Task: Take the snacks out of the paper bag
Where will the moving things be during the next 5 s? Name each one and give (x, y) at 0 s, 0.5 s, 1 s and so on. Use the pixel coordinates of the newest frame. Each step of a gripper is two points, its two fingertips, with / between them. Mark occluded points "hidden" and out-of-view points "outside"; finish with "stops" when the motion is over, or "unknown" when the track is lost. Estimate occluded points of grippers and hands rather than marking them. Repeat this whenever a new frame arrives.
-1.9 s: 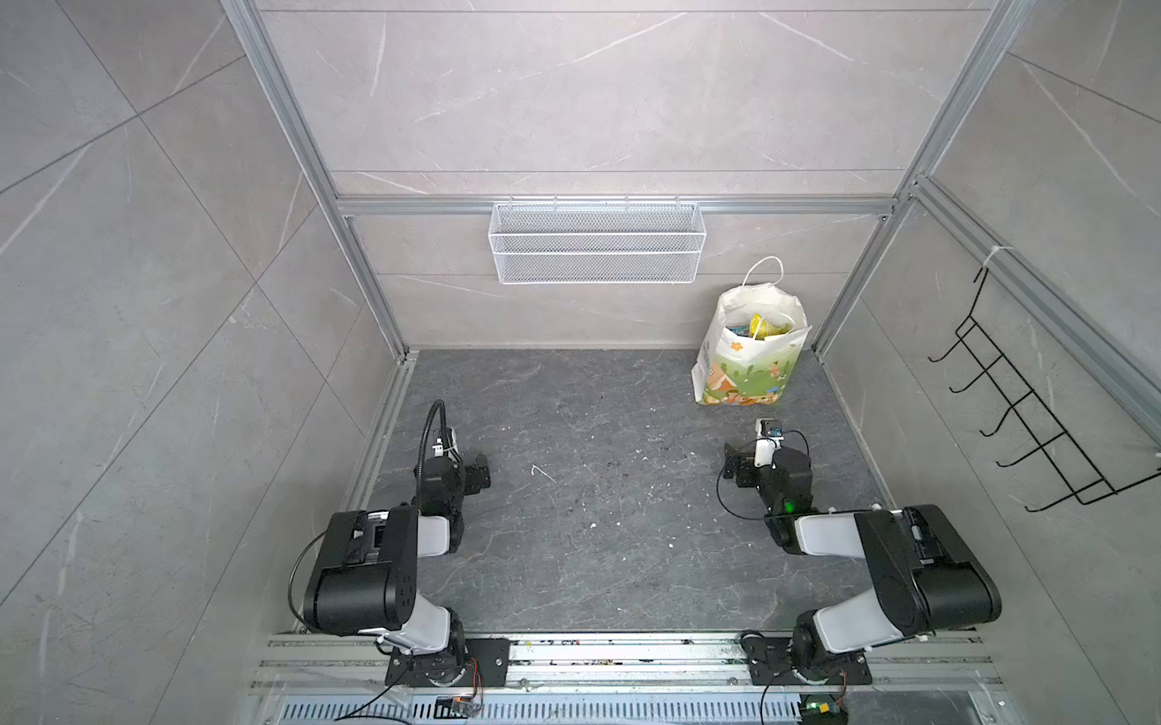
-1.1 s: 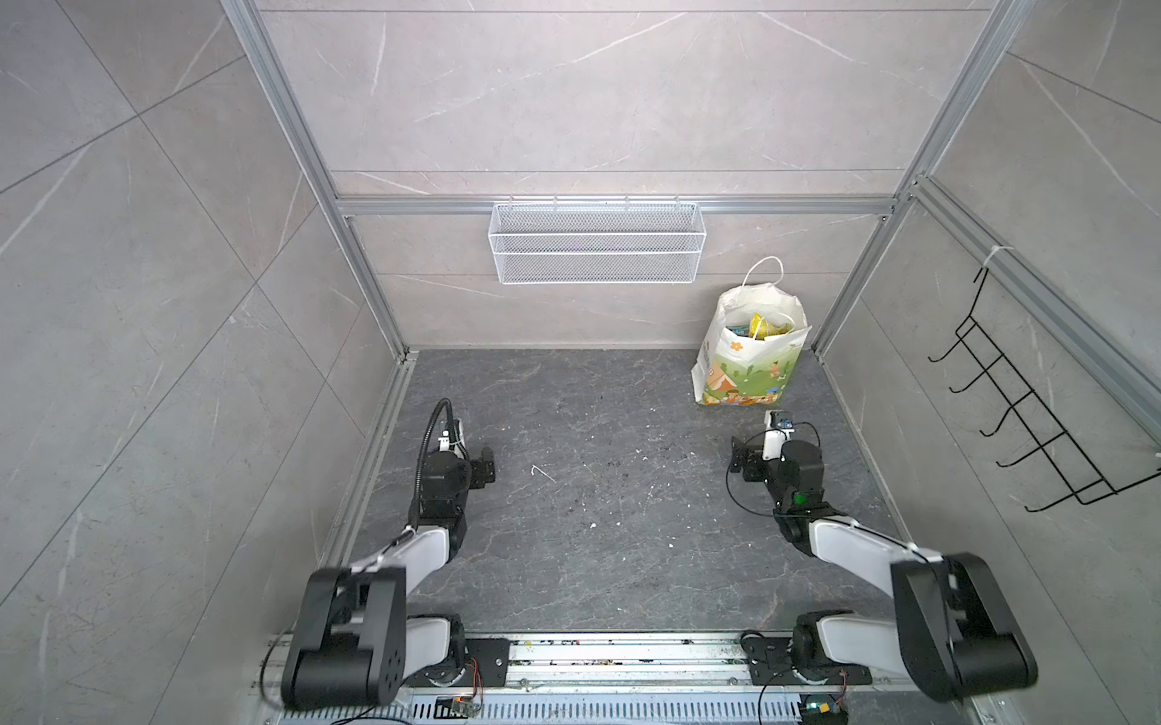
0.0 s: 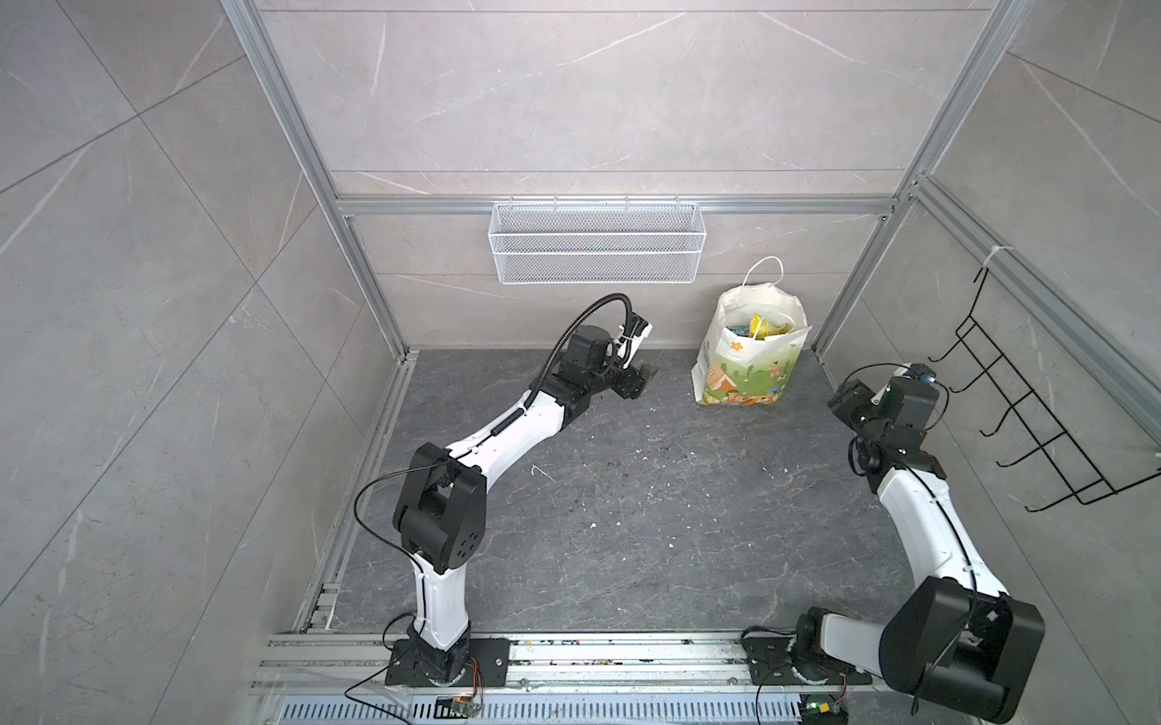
white and green paper bag: (749, 348) (749, 348) (749, 348) (749, 347) (741, 350) (722, 360) (699, 375) (678, 388) (657, 401) (632, 413) (612, 418)
yellow snack packet: (766, 332) (766, 332) (765, 332) (762, 332) (751, 336) (731, 347) (707, 365) (685, 381) (662, 396) (637, 408) (618, 414)
robot's left gripper: (631, 350)/(657, 369) (626, 375)/(651, 391) (622, 386)/(646, 401) (621, 385)/(645, 399) (621, 385)/(645, 399) (596, 393)/(621, 404) (559, 400)/(587, 408) (537, 404)/(565, 409) (529, 416)/(558, 420) (530, 414)/(559, 417) (520, 413)/(548, 416)
robot's right gripper: (842, 386)/(867, 405) (827, 345)/(847, 357) (811, 337)/(822, 342) (775, 328)/(782, 331) (750, 342)/(756, 345) (722, 352)/(726, 355) (707, 361)/(712, 363) (697, 380)/(704, 384) (677, 394)/(687, 399) (656, 410)/(669, 415) (643, 409)/(658, 415)

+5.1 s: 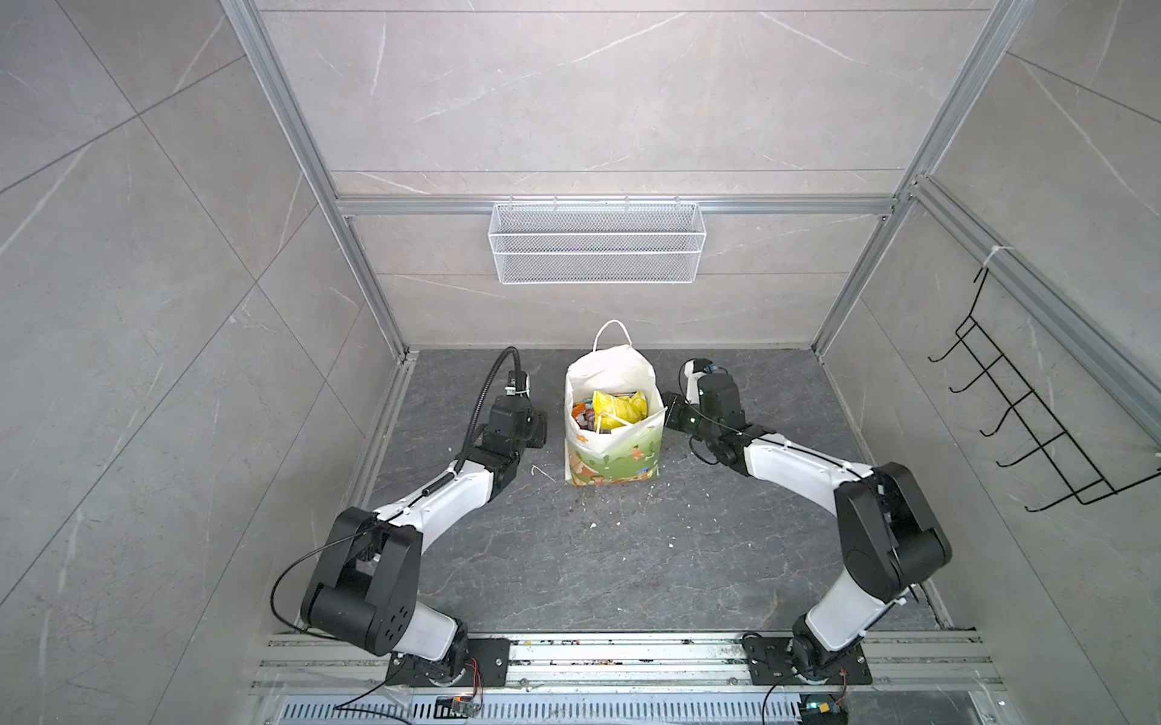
robot's left gripper: (511, 411)/(539, 413) (501, 354)/(540, 362) (533, 365)/(567, 385) (536, 386)/(569, 408) (536, 388)/(569, 409) (540, 387)/(572, 408) (539, 387)/(571, 408) (531, 386)/(565, 404) (530, 386)/(564, 403) (547, 329)/(574, 344) (601, 364)/(617, 381)
robot's right gripper: (650, 401)/(667, 405) (665, 311)/(689, 304) (606, 366)/(621, 353) (594, 389)/(610, 373) (592, 402)/(607, 386) (597, 403)/(600, 400) (597, 400)/(598, 399) (599, 385)/(600, 385) (595, 395)/(615, 374) (622, 380)/(649, 363) (648, 348)/(669, 335)

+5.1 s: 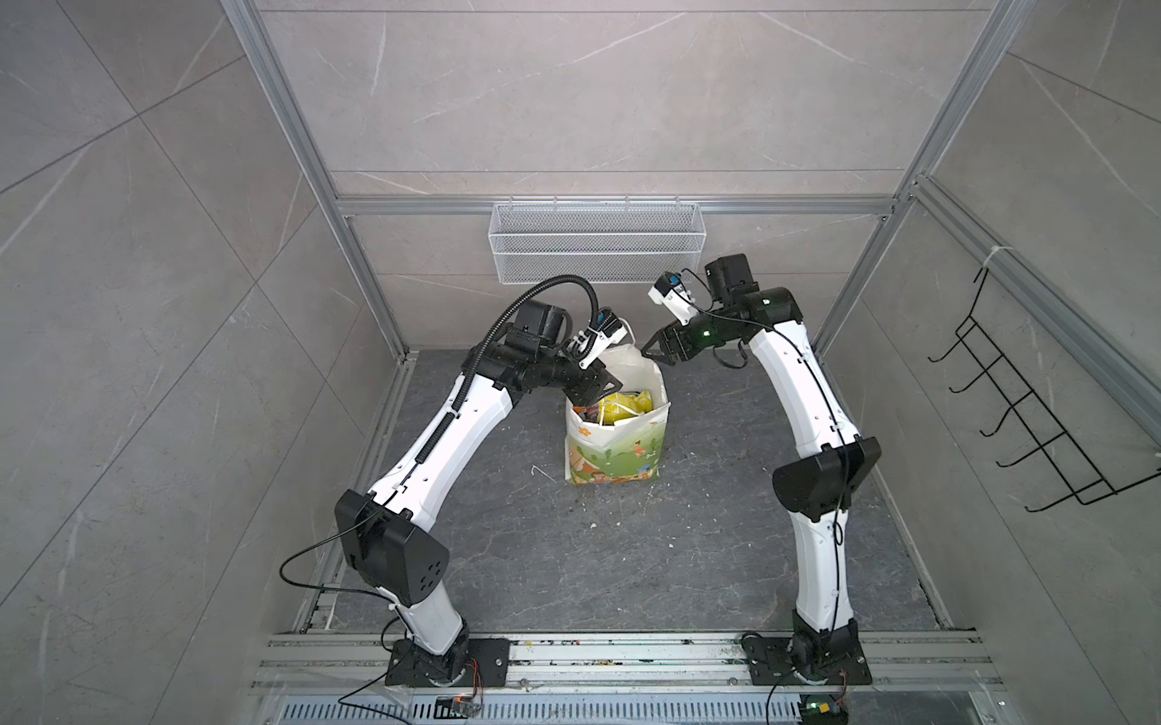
yellow snack packet: (622, 410) (622, 410) (622, 410) (622, 410) (620, 419) (620, 430) (620, 430) (620, 430) (618, 423) (604, 394) (525, 370)
robot's left gripper: (604, 369)/(619, 387) (601, 377)/(616, 396) (598, 379)/(614, 399) (597, 376)/(612, 397) (594, 371)/(609, 393) (604, 390)/(622, 410) (589, 395)/(612, 411) (609, 407)/(621, 415) (614, 411)/(614, 411) (593, 379)/(594, 380) (479, 347)/(479, 347)
robot's right gripper: (644, 354)/(662, 341) (637, 368)/(646, 357) (637, 365)/(638, 363) (640, 359)/(640, 358) (629, 378)/(630, 377) (632, 378)/(632, 378) (632, 376)/(632, 375) (634, 376)/(634, 375) stops

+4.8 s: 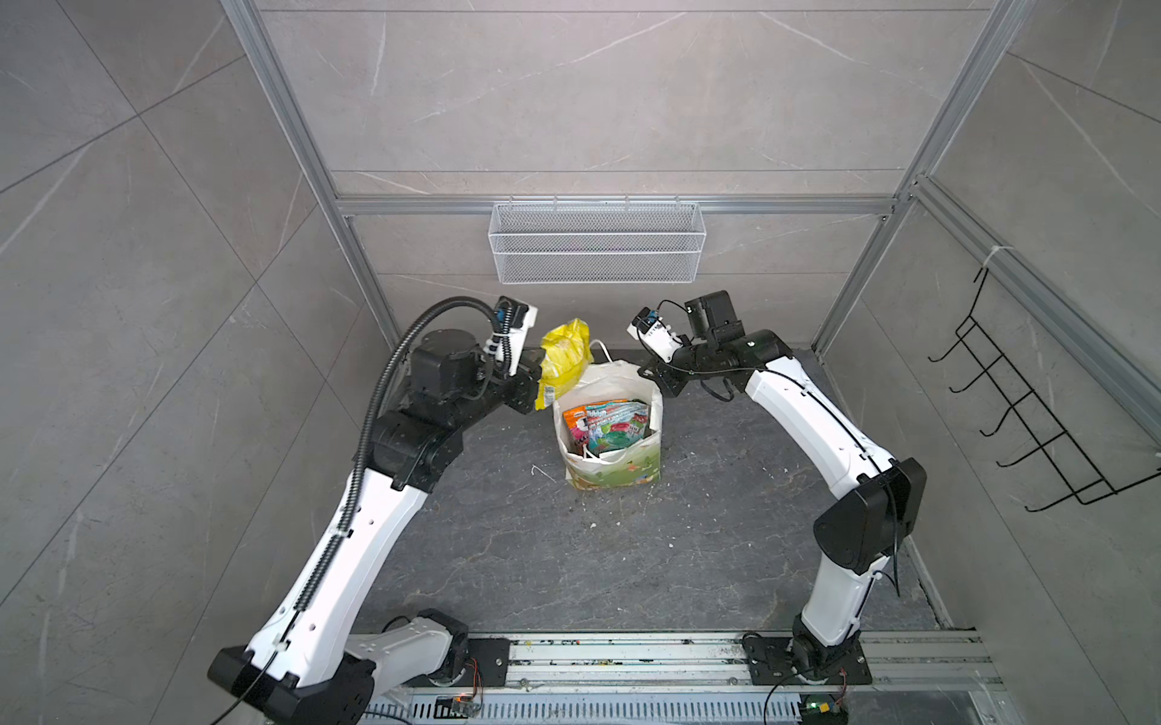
yellow snack packet: (562, 361) (483, 381) hidden (457, 404) (460, 410) (461, 413) (463, 413) (464, 415) (464, 415) hidden hidden
robot's left gripper: (544, 353)/(545, 354) (468, 372)/(469, 372) (461, 390)/(462, 390) (468, 398)/(481, 408) (459, 368)/(498, 382) (438, 414)/(478, 403) (445, 417)/(482, 409) (451, 427)/(487, 431) (458, 380)/(498, 387) (542, 390)/(574, 417) (598, 424)/(611, 454)
robot's right gripper: (640, 373)/(641, 372) (642, 372)/(643, 372) (643, 372)/(643, 372) (643, 372)/(643, 372) (643, 372)/(643, 372) (643, 372)/(643, 372) (643, 372)/(643, 372) (643, 372)/(644, 372) (641, 379)/(641, 378) (640, 407)/(641, 406) (641, 410)/(641, 409)

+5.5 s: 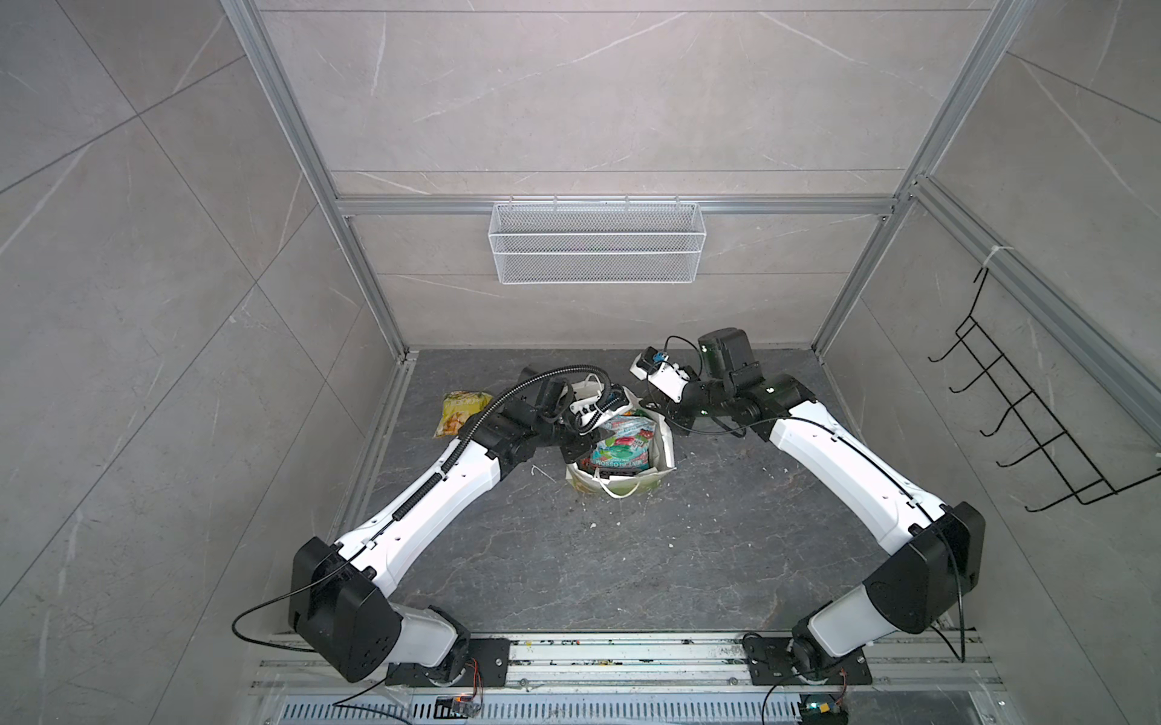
teal Fox's candy packet: (622, 444) (622, 443) (624, 440) (626, 437) (624, 433) (622, 422) (620, 422) (622, 410) (609, 355) (528, 330) (504, 378)
robot's left gripper: (606, 420)/(611, 434) (609, 415)/(615, 431) (615, 402)/(624, 429) (619, 419)/(620, 423) (616, 414)/(616, 415) (613, 399)/(613, 400) (607, 402)/(607, 402) (608, 387)/(608, 387) (590, 326)/(590, 327) (504, 309)/(505, 310) (490, 367)/(491, 367)
robot's right gripper: (641, 404)/(642, 403) (646, 396)/(646, 395) (647, 395)/(647, 395) (650, 395)/(650, 394) (653, 392)/(653, 391) (656, 389)/(657, 388) (664, 383)/(665, 382) stops

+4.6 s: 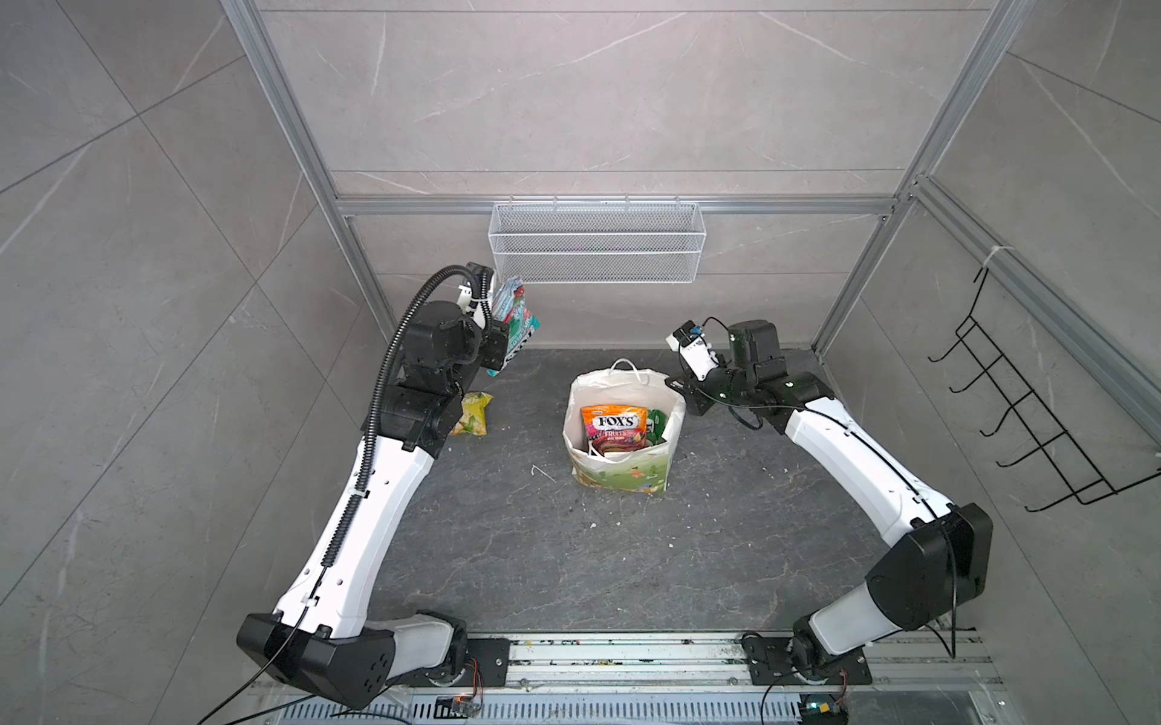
teal Fox's candy packet: (508, 326) (502, 391) (510, 403) (518, 409) (523, 407) (528, 410) stops
robot's left gripper: (491, 312)/(492, 312) (493, 376)/(493, 376) (503, 379)/(503, 378) (517, 380)/(518, 380) (508, 395)/(509, 394) (506, 396)/(507, 396) (501, 401)/(502, 401) (486, 399)/(500, 397) (514, 386)/(549, 385) (521, 407)/(546, 406) (521, 408)/(542, 409)

